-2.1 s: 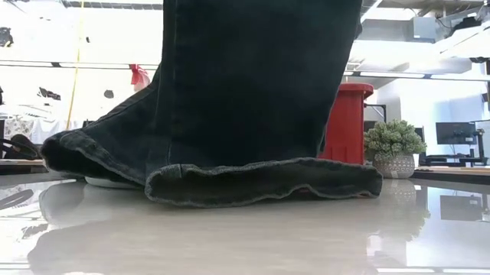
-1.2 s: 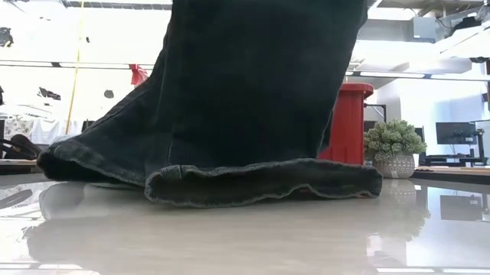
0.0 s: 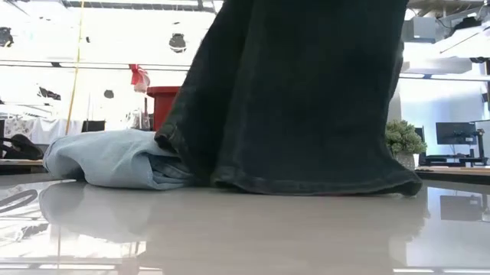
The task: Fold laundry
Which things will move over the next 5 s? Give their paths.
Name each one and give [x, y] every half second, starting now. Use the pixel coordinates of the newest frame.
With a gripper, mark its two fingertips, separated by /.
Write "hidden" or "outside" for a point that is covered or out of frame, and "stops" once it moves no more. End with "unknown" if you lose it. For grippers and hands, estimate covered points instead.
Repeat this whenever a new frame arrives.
dark blue jeans: [300, 95] [323, 85] [346, 74] [361, 64] [351, 62] [345, 73] [341, 88] [337, 103] [326, 110] [316, 117] [328, 127]
robot's left gripper: outside outside [355, 9]/outside outside [330, 9]/outside [212, 72]/[206, 57] outside outside outside [397, 177]/[439, 145] [286, 112]/[300, 100]

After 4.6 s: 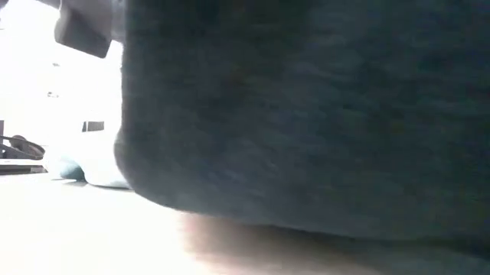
dark blue jeans: [314, 118] [331, 129] [349, 139] [350, 144] [344, 145] [336, 147] [331, 151] [323, 156] [302, 155] [267, 148] [261, 144]
folded light blue jeans: [149, 159] [149, 159] [149, 159] [147, 159] [143, 159] [142, 159] [142, 159] [141, 159] [139, 159] hidden hidden
robot's left gripper: [392, 159]/[424, 131] [256, 88]/[267, 78] outside [314, 75]/[326, 64] [285, 125]/[295, 120] [277, 134]/[286, 131] [259, 149]/[267, 148] [246, 168]/[255, 168] [273, 138]/[279, 132] [287, 37]/[294, 20] [317, 109]/[335, 82]
robot's right gripper: outside outside [350, 97]/[349, 101] [319, 111]/[318, 114] [316, 117]/[313, 125] [330, 37]/[322, 58] [337, 150]/[337, 156] [358, 182]/[358, 190] [457, 48]/[447, 76] outside outside

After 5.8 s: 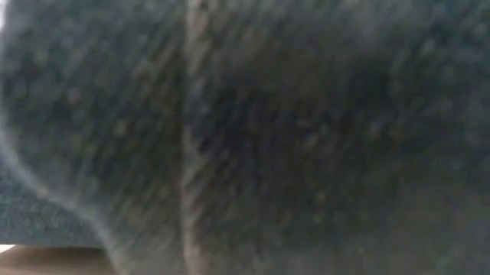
dark blue jeans: [253, 137] [264, 143] [275, 149] [282, 153] [283, 154] [283, 154] [283, 154] [284, 148] [289, 113] [295, 78] [292, 40]
robot's left gripper: [330, 196]/[343, 190] [355, 50]/[357, 47] [276, 66]/[277, 64] [274, 141]/[274, 139] [236, 77]/[238, 60] [194, 49]/[202, 9] [153, 112]/[170, 75] [182, 173]/[207, 130] [199, 170]/[218, 137] [271, 51]/[272, 48] outside
robot's right gripper: outside outside outside outside outside/[461, 36] [409, 75]/[431, 140] [380, 97]/[411, 161] [333, 143]/[367, 203] [330, 151]/[343, 175] [333, 30]/[336, 44] outside

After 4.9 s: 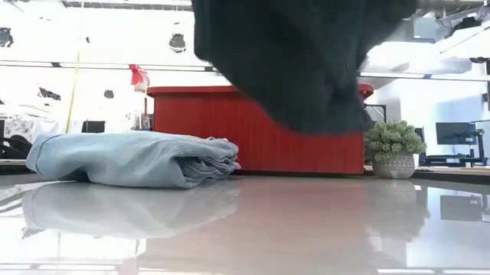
dark blue jeans: [299, 50] [209, 51] [151, 96] [143, 108] [145, 110] [147, 112] [151, 115] [151, 121] [150, 125] [150, 127] [149, 129]
robot's left gripper: outside [206, 20]/[206, 20] [144, 88]/[144, 87] [131, 117]/[132, 117] [133, 105]/[135, 104] [115, 72]/[122, 65] [171, 47]/[176, 38] [162, 107]/[169, 107] [154, 129]/[161, 129] [150, 137]/[157, 137] [163, 55]/[167, 49]
robot's right gripper: outside outside [178, 91]/[182, 97] [190, 74]/[203, 107] outside/[214, 22] [158, 84]/[159, 84] [162, 125]/[162, 125] [158, 124]/[158, 124] [138, 84]/[139, 84] [122, 140]/[122, 140] [163, 43]/[163, 43]

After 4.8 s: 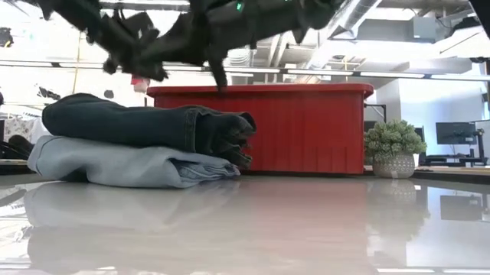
blue jeans with striped pockets: hidden hidden hidden hidden hidden hidden hidden hidden [300, 61] [334, 45] [379, 76]
robot's left gripper: [164, 82]/[170, 79] [142, 94]/[143, 86] [121, 143]/[127, 135] [126, 129]/[131, 118] [145, 72]/[148, 63] [148, 62]/[152, 52] [149, 59]/[153, 49] [149, 63]/[152, 52] [146, 69]/[149, 58] [150, 56]/[150, 44] [173, 17]/outside
robot's right gripper: [143, 58]/[143, 59] [168, 81]/[168, 81] [162, 130]/[162, 130] [183, 53]/[184, 53] [286, 51]/[287, 52] [307, 101]/[311, 103] [322, 129]/[324, 129] [319, 120]/[319, 119] [313, 16]/[314, 16] outside outside

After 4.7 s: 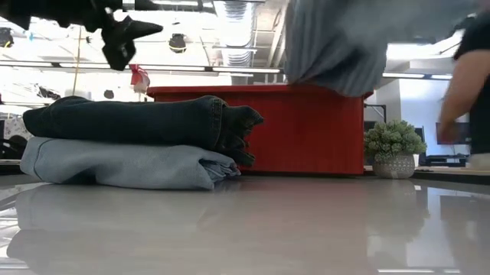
blue jeans with striped pockets: [356, 34] [394, 103] [356, 115] [349, 115] [343, 114] [340, 112] [339, 108] [337, 105] [328, 105] [322, 105] [320, 105]
robot's left gripper: [161, 25]/[156, 8] [180, 19]/outside outside outside outside outside outside outside outside outside outside
robot's right gripper: outside outside outside outside outside outside outside outside outside outside/[362, 21] [332, 36]/[348, 54]

